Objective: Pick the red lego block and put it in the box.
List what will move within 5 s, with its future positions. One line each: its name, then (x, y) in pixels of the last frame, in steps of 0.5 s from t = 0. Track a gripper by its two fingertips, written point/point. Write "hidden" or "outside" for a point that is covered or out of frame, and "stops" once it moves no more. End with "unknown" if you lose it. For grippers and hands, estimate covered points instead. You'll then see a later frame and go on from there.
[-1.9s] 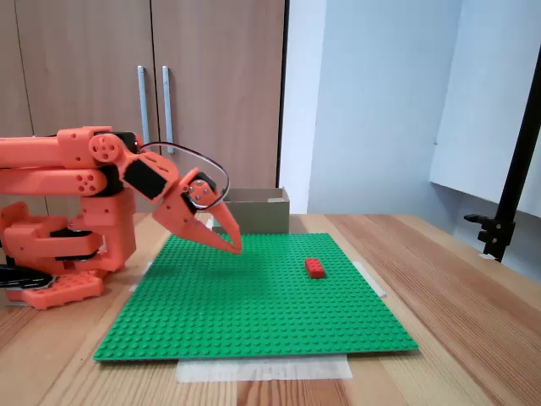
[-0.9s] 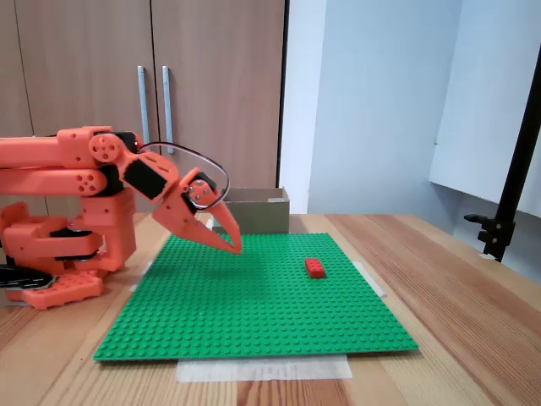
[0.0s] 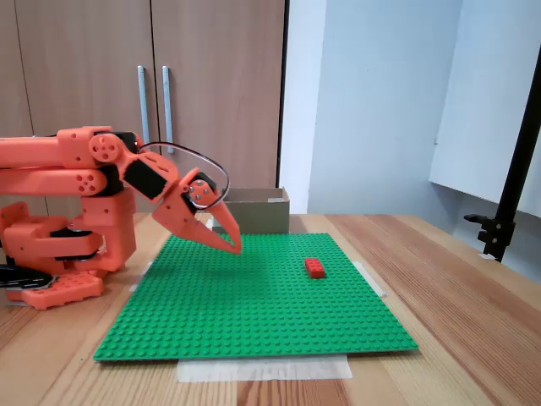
gripper: (229, 275)/(229, 275) (229, 275)/(229, 275) (229, 275)/(229, 275) (229, 275)/(229, 275) (229, 275)/(229, 275) (229, 275)/(229, 275) (229, 275)/(229, 275) (234, 263)/(234, 262) (247, 241)/(247, 241) (271, 222)/(271, 222) (304, 212)/(304, 212)

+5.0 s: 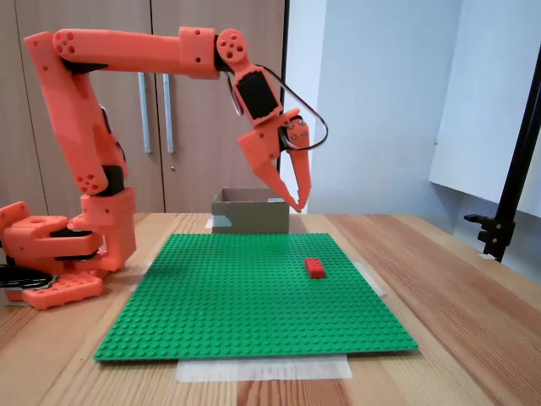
gripper: (304, 212)/(304, 212) (315, 216)/(315, 216) (311, 236)/(320, 235) (302, 247)/(330, 242) (297, 260)/(329, 255) (299, 266)/(331, 260) (298, 274)/(329, 269) (301, 275)/(332, 269) (312, 277)/(333, 271) (311, 273)/(330, 269) (314, 272)/(325, 269)

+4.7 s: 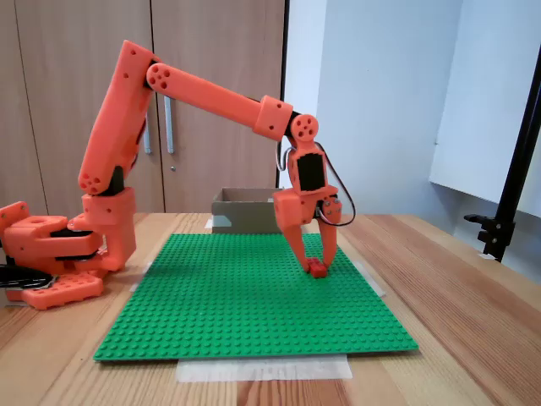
red lego block: (317, 267) (317, 255) (318, 243) (318, 231) (303, 194) (288, 157) (264, 157) (254, 175) (251, 175) (251, 178) hidden
gripper: (311, 273)/(327, 269) (314, 272)/(324, 269) (309, 271)/(319, 269) (316, 240)/(325, 237) (302, 193)/(311, 190) (287, 164)/(294, 160) (260, 161)/(266, 157) (250, 179)/(255, 176) (249, 179)/(254, 175) (247, 182)/(253, 179) (246, 183)/(255, 178)

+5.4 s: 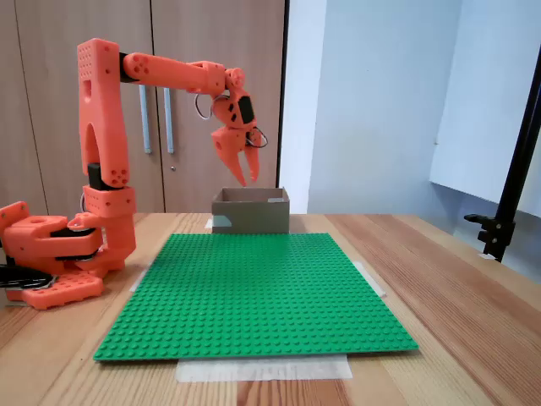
gripper: (246, 188)/(254, 183) (246, 179)/(248, 178) (250, 172)/(250, 172) (260, 172)/(260, 171) (259, 202)/(259, 202) (248, 230)/(248, 230) (238, 249)/(238, 248) (233, 263)/(233, 263) (234, 265)/(234, 265) (230, 272)/(230, 272) (232, 270)/(232, 270)

